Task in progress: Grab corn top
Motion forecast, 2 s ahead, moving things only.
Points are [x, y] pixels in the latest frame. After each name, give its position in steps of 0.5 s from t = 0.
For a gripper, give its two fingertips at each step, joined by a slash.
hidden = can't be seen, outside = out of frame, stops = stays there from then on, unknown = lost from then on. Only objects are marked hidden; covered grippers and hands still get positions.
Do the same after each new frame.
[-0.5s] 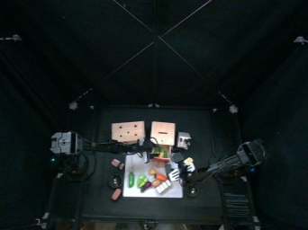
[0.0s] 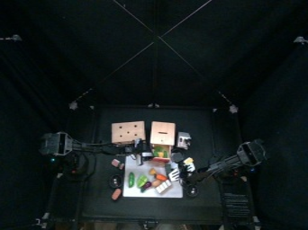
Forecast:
robot's left gripper: [158, 146]/[158, 157] [152, 164]/[149, 175] [153, 169]/[150, 180] [155, 170]/[152, 181] [156, 168]/[154, 179]

